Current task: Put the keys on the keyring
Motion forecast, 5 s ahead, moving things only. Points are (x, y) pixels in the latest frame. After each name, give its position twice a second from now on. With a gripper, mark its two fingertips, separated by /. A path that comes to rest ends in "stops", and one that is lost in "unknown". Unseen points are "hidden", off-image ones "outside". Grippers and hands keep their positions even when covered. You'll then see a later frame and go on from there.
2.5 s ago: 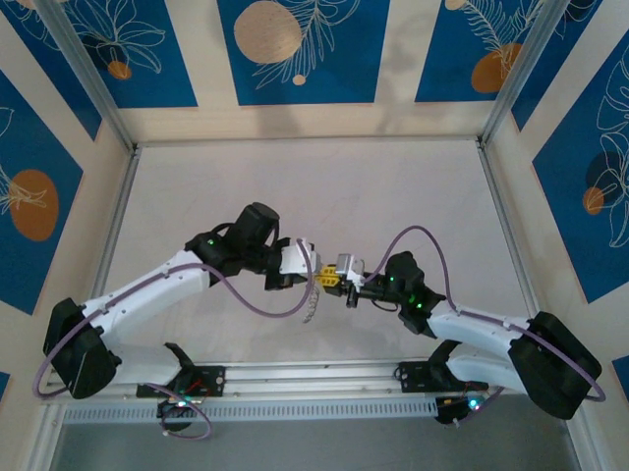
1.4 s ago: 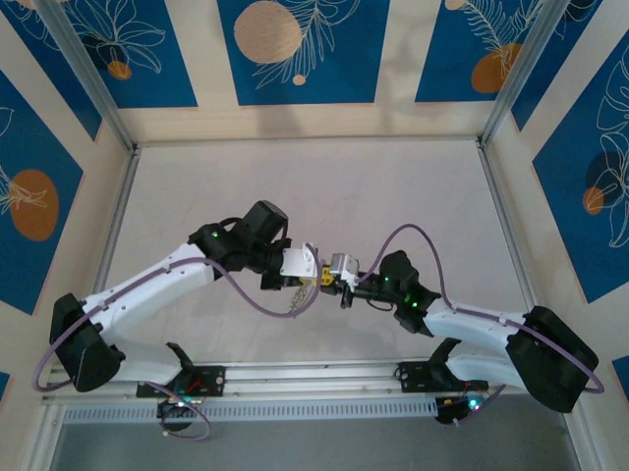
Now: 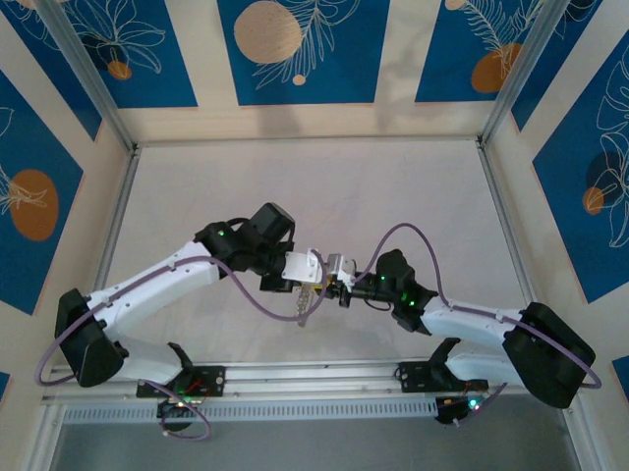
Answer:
robot's left gripper: (303, 279)/(303, 279) (300, 275)/(300, 279) (305, 275)/(305, 275) (300, 276)/(300, 276) (297, 278)/(297, 278) (294, 277)/(293, 284) (290, 261)/(290, 274) (301, 270)/(300, 279) (298, 269)/(298, 275) (299, 272)/(299, 276) (297, 276)/(297, 276)

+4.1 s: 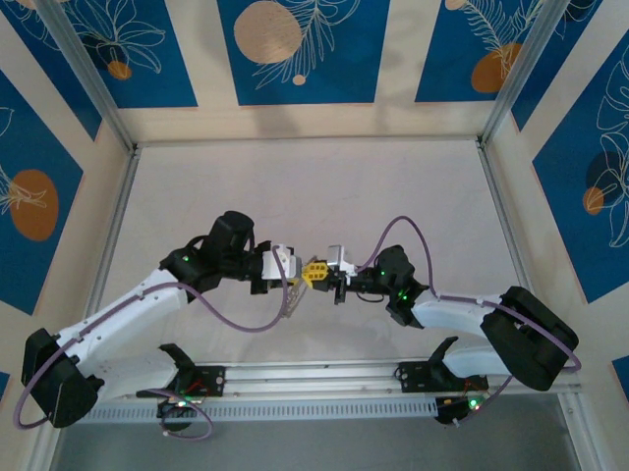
metal keyring plate with small rings: (300, 287) (299, 288) (299, 290) (292, 288) (291, 291) (292, 291) (294, 289) (299, 290) (299, 289) (291, 288) (286, 293)
robot's left gripper: (299, 269)/(299, 275) (298, 274)/(298, 275) (294, 275)/(294, 275) (289, 276)/(289, 276) (289, 278)/(289, 278) (290, 278)/(290, 278) (291, 271)/(291, 276) (299, 270)/(299, 275) (299, 273)/(299, 273) (293, 273)/(293, 273) (290, 277)/(290, 277)

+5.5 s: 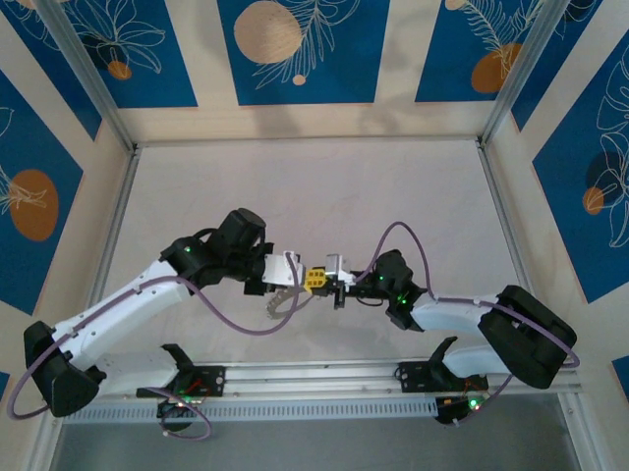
metal keyring plate with small rings: (292, 297) (296, 295) (300, 292) (293, 293) (285, 294) (291, 295) (299, 295) (300, 295) (303, 294) stops
robot's left gripper: (291, 273)/(290, 278) (295, 269)/(294, 276) (298, 274)/(297, 281) (297, 278)/(297, 278) (288, 278)/(288, 278) (287, 278)/(287, 278) (291, 280)/(291, 280) (294, 277)/(293, 286) (297, 269)/(296, 277) (305, 276)/(304, 284) (304, 277)/(304, 277)

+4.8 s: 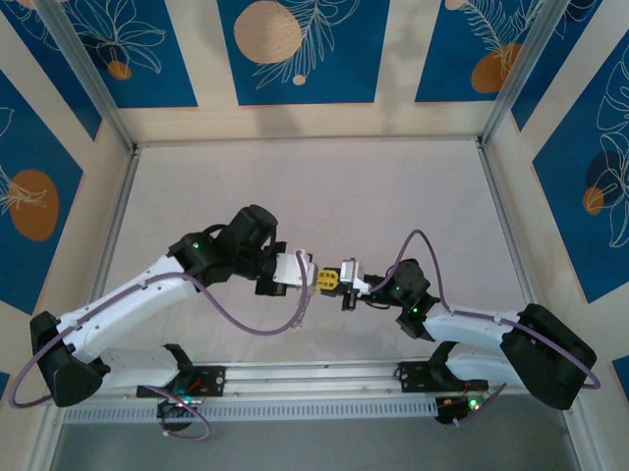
robot's left gripper: (305, 278)/(305, 278) (300, 279)/(300, 279) (299, 280)/(299, 280) (299, 280)/(299, 281) (294, 282)/(294, 283) (293, 271)/(293, 284) (300, 277)/(303, 297) (302, 276)/(306, 294) (306, 285)/(306, 286) stops

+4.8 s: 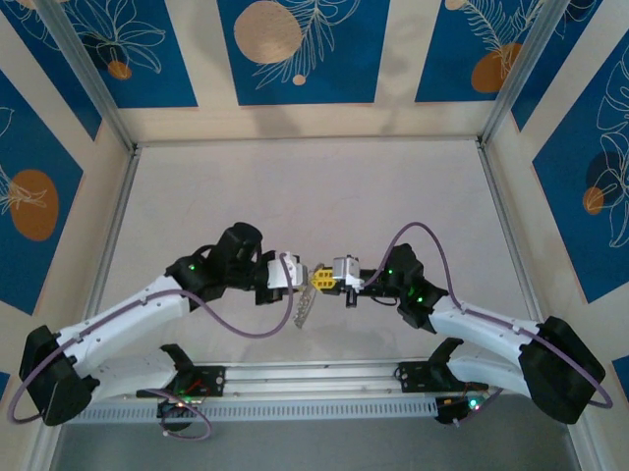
metal keyring plate with small rings: (309, 295) (307, 301) (320, 299) (333, 286) (324, 272) (306, 262) (297, 261) (292, 260) stops
key with red tag: hidden hidden hidden (310, 280) (301, 286) (286, 292) (276, 279) (271, 271) stops
robot's left gripper: (302, 282)/(302, 283) (303, 282)/(303, 283) (311, 274)/(311, 274) (323, 265)/(323, 265) (307, 250)/(307, 250) (284, 241)/(284, 242) (267, 246)/(267, 246) (258, 245)/(258, 248) (232, 214)/(249, 241) (196, 219)/(229, 230) (199, 222)/(232, 230)
robot's right gripper: (311, 280)/(311, 279) (315, 285)/(317, 276) (347, 267)/(363, 242) (373, 253)/(397, 234) (378, 255)/(402, 238) (379, 254)/(404, 237) (380, 254)/(405, 238) (381, 254)/(406, 238) (380, 255)/(406, 239) (379, 258)/(410, 242) (386, 243)/(418, 232)

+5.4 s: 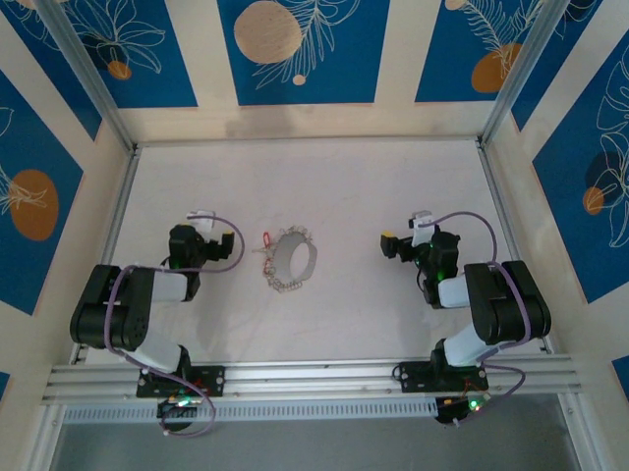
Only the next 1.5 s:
robot's right gripper: (387, 231)/(418, 224) (394, 218)/(426, 215) stops

